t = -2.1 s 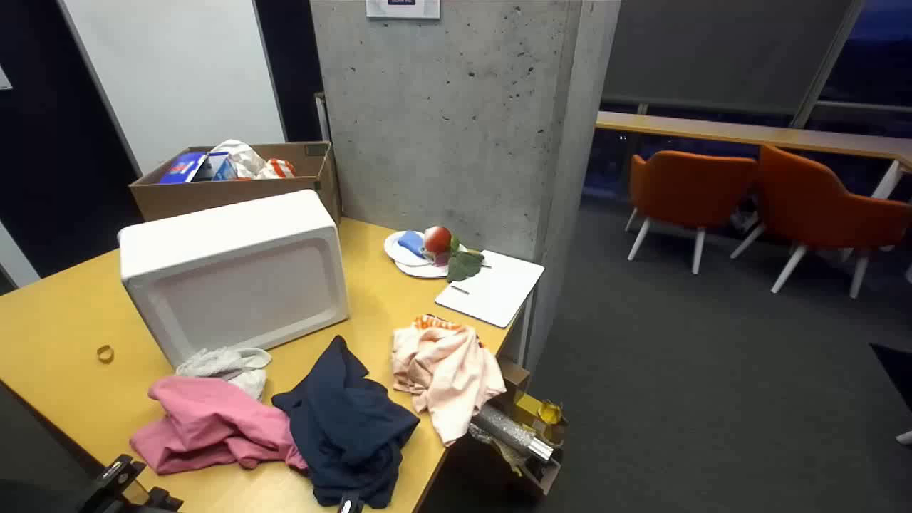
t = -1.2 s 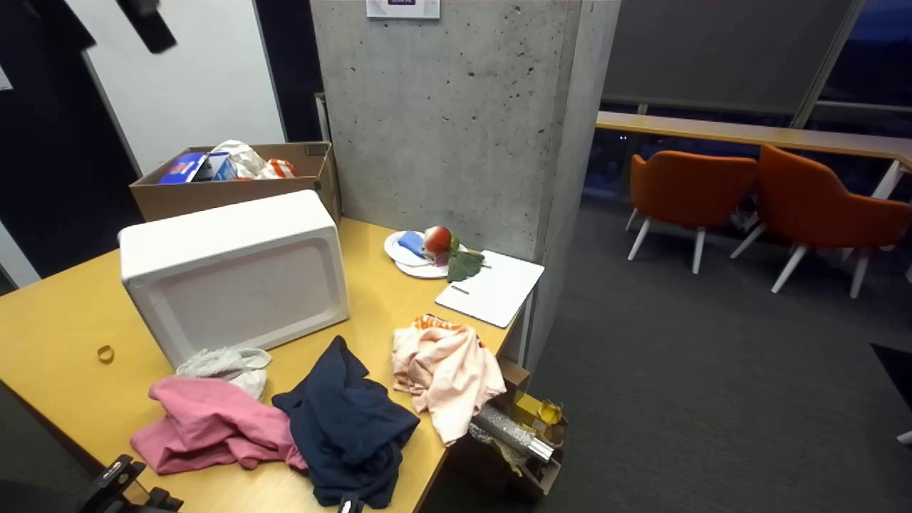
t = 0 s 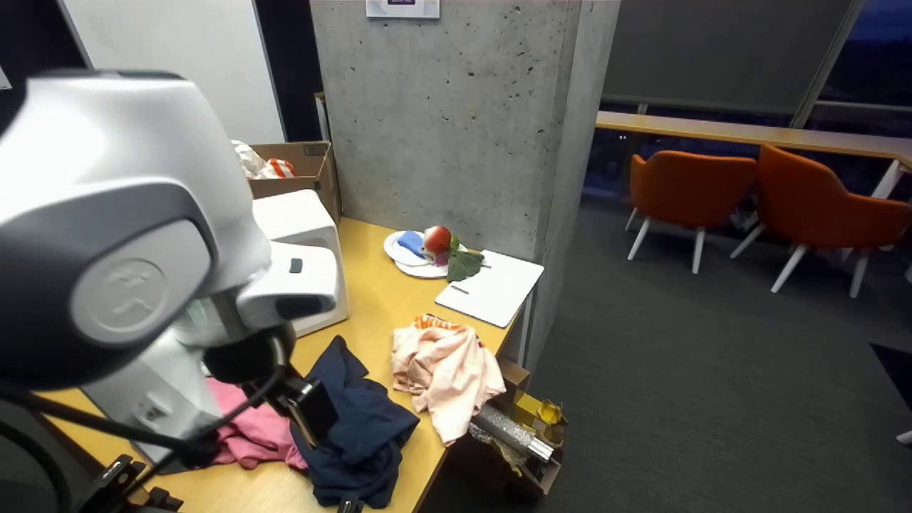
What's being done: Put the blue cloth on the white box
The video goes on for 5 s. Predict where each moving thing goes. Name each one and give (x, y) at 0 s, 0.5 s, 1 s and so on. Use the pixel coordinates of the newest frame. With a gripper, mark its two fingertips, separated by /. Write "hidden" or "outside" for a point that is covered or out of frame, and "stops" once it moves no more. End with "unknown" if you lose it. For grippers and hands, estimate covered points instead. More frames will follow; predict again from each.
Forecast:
dark blue cloth: (346, 425) (346, 425) (349, 426) (366, 429) (412, 411) (440, 331) (371, 233) (300, 217) (292, 230) (283, 222) (286, 248)
gripper: (321, 438)/(268, 403) (380, 442)/(334, 418) (368, 461)/(337, 444) (377, 444)/(369, 439) (423, 365)/(420, 364) (451, 251)/(449, 250) (354, 155)/(352, 155) (257, 131)/(255, 131) (266, 165)/(264, 165) (234, 148)/(231, 147) (246, 161)/(224, 153)

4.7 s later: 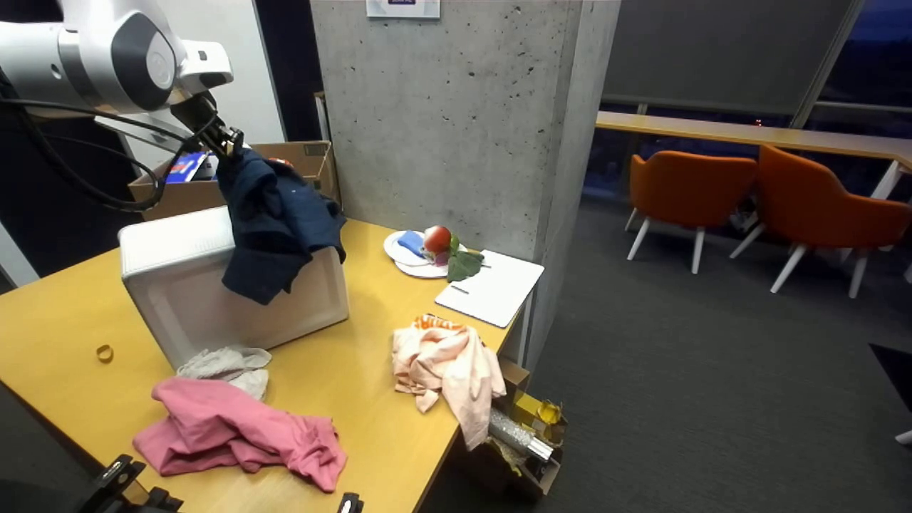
dark blue cloth: (279, 225) (291, 268) (311, 330) (325, 372) stops
gripper: (236, 161)/(225, 157) (259, 149)/(228, 136) (290, 181)/(257, 164) (322, 305)/(294, 284) (367, 389)/(345, 359) (383, 424)/(363, 391) (391, 436)/(372, 402) (393, 429)/(379, 403) (393, 418)/(373, 384) (389, 417)/(370, 383) (389, 416)/(379, 399)

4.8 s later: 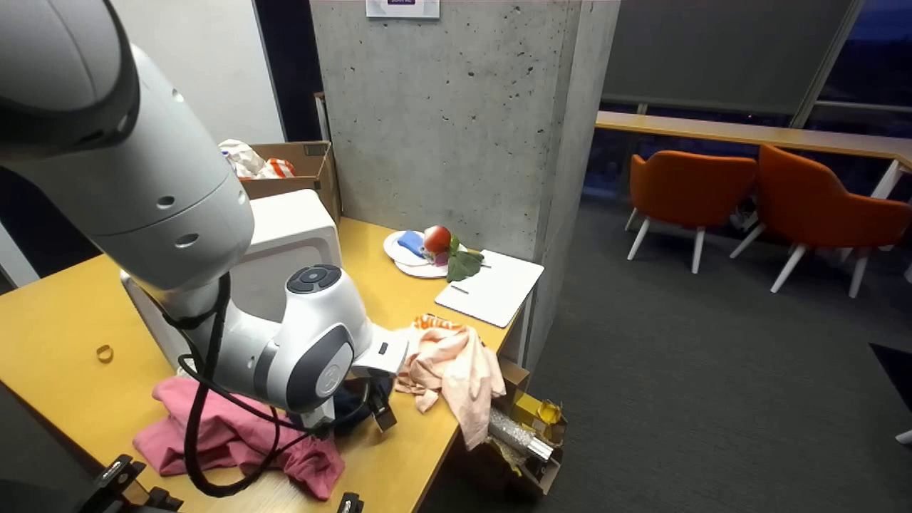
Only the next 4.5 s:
dark blue cloth: (328, 375) (331, 375) (335, 375) (406, 356) (417, 310) (332, 258) (309, 229) (310, 252) stops
peach cloth with orange print: (450, 373) (452, 373) (453, 373) (480, 392) (511, 452) (517, 502) stops
gripper: (388, 421)/(375, 396) (387, 404)/(384, 399) (400, 365)/(399, 364) (455, 289)/(454, 288) (411, 203)/(410, 203) (313, 135)/(312, 134) (247, 100)/(246, 100) (237, 125)/(225, 117) (259, 115)/(234, 101) unknown

